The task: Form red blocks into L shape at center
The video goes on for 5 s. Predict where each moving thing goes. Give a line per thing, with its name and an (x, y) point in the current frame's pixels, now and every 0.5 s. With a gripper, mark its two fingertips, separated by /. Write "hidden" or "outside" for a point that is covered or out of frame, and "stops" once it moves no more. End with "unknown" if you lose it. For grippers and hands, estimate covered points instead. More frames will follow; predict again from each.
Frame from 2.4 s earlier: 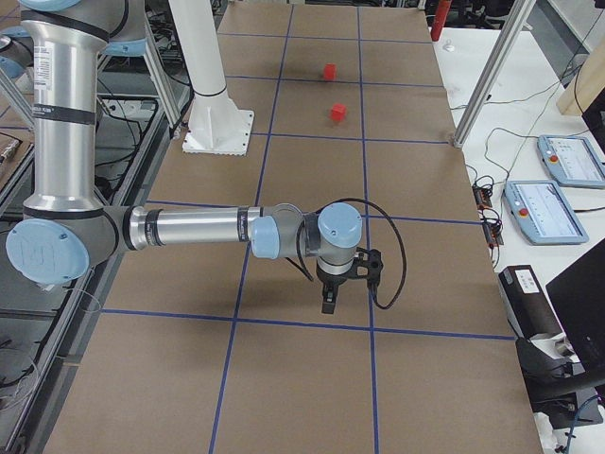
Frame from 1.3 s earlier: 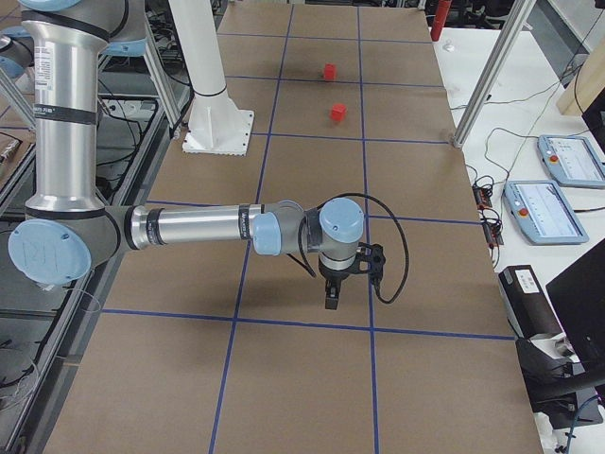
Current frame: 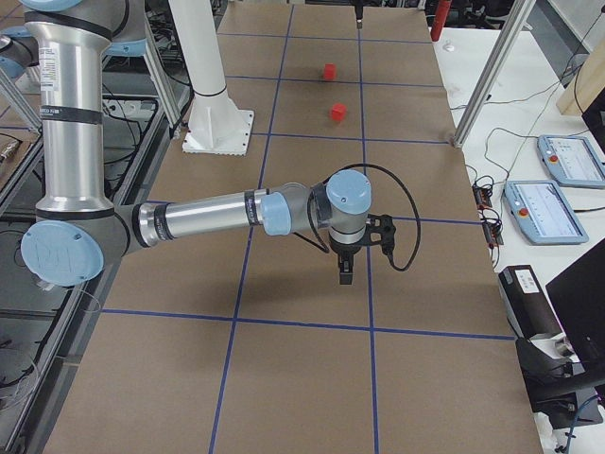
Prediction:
red block: (337, 112) (337, 112) (337, 112) (337, 112) (338, 112) (338, 112) (341, 114) (347, 119) (352, 125) (348, 129) (346, 133)
robot's left gripper: (357, 24)/(357, 30) (351, 58)/(350, 66) (350, 87)/(347, 96) (344, 100)/(340, 110) (340, 105)/(335, 116) (339, 109)/(335, 119) (339, 109)/(337, 115) (347, 119)/(347, 126) (351, 125)/(351, 133) (348, 129)/(348, 137) (344, 131)/(344, 139)

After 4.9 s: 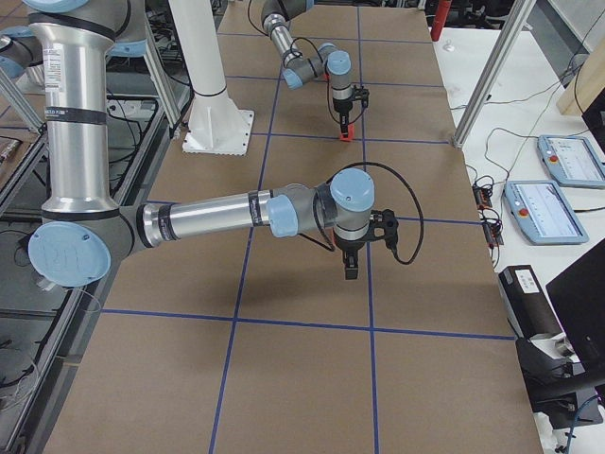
red block: (339, 233) (339, 233) (339, 233) (339, 233) (339, 233) (339, 233) (340, 229) (342, 219) (335, 187) (327, 155) (321, 130)
robot's left gripper: (345, 131)/(345, 139) (344, 129)/(343, 140) (361, 111)/(362, 124) (376, 81)/(379, 91) (378, 75)/(381, 85) (377, 76)/(380, 85) (377, 76)/(379, 86) (375, 75)/(378, 85) (370, 60)/(370, 71) (369, 46)/(368, 56) (369, 41)/(368, 52)
robot's right gripper: (348, 242)/(350, 273) (349, 241)/(352, 271) (357, 204)/(360, 232) (347, 197)/(353, 220) (340, 209)/(346, 231) (336, 218)/(341, 239) (332, 222)/(337, 242) (335, 215)/(339, 228) (340, 173)/(343, 185) (325, 144)/(326, 154) (317, 126)/(317, 136)

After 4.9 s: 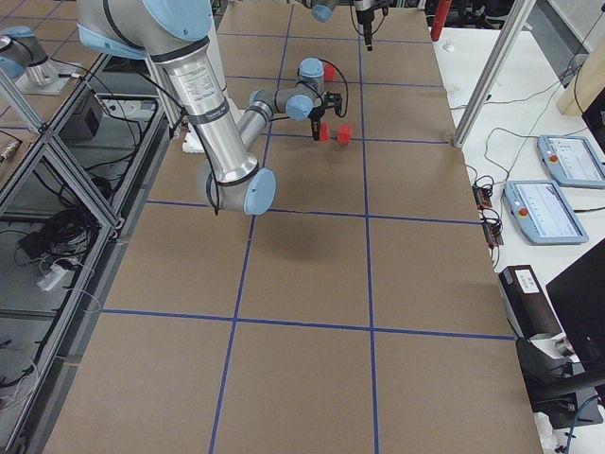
red block: (321, 132) (323, 128) (328, 128) (331, 130) (333, 132) stops
robot's left gripper: (369, 42)/(368, 52) (368, 41)/(368, 52) (368, 41)/(367, 52) (368, 41)/(367, 52) (367, 41)/(367, 52) (367, 41)/(367, 52) (366, 41)/(366, 52) (358, 46)/(358, 55) (345, 61)/(344, 70) (339, 65)/(337, 75) (335, 66)/(333, 76)
robot's right gripper: (317, 130)/(317, 140) (319, 125)/(319, 134) (323, 126)/(323, 135) (328, 127)/(328, 136) (329, 130)/(329, 138) (330, 128)/(331, 139) (333, 123)/(334, 138) (346, 116)/(347, 132) (358, 120)/(358, 137) (362, 122)/(362, 139) (363, 123)/(363, 140)

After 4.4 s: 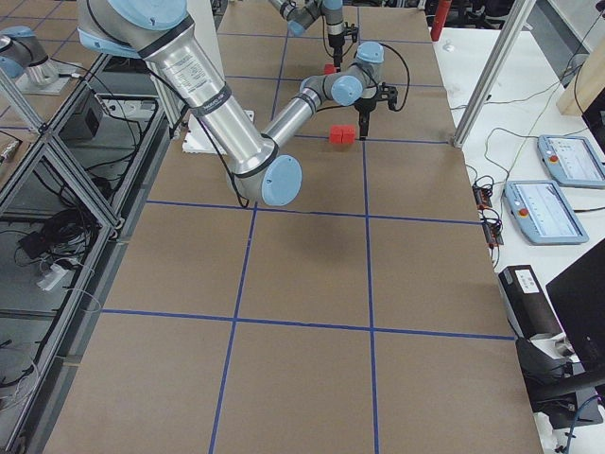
red block: (329, 72) (329, 72) (329, 72) (334, 74) (338, 76) (346, 90) (354, 103) (353, 107) (353, 111) (352, 114) (351, 116)
robot's left gripper: (339, 65)/(337, 74) (335, 66)/(333, 76) (332, 67)/(331, 73) (331, 64)/(331, 70) (338, 71)/(344, 77) (343, 85)/(354, 88) (347, 100)/(358, 102) (345, 106)/(356, 107) (345, 111)/(356, 112) (343, 118)/(354, 118) (342, 119)/(354, 119)
robot's right gripper: (362, 122)/(362, 139) (363, 123)/(363, 140) (363, 125)/(363, 142) (364, 126)/(364, 143) (367, 143)/(371, 161) (364, 163)/(371, 181) (358, 171)/(365, 190) stops

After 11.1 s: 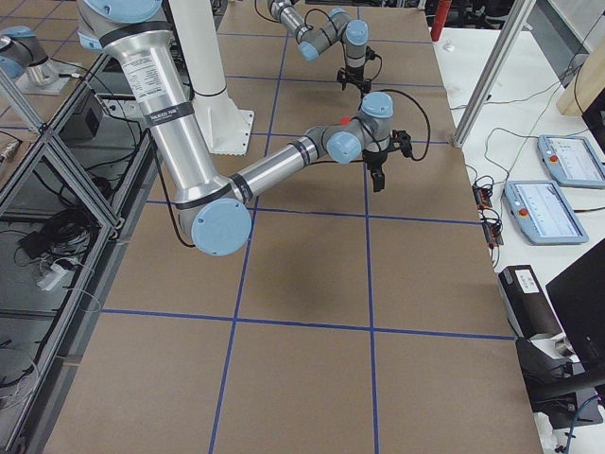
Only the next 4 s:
robot's left gripper: (343, 91)/(360, 98) (347, 60)/(356, 71) (352, 25)/(353, 36) (346, 1)/(344, 11) outside/(339, 3) outside/(333, 2) outside/(329, 3) stops
robot's right gripper: (371, 170)/(377, 191) (384, 193)/(388, 216) (379, 217)/(383, 244) (370, 238)/(374, 266) (362, 256)/(363, 286) (351, 271)/(352, 303) (342, 268)/(341, 301) (330, 273)/(329, 306) (328, 275)/(327, 308)

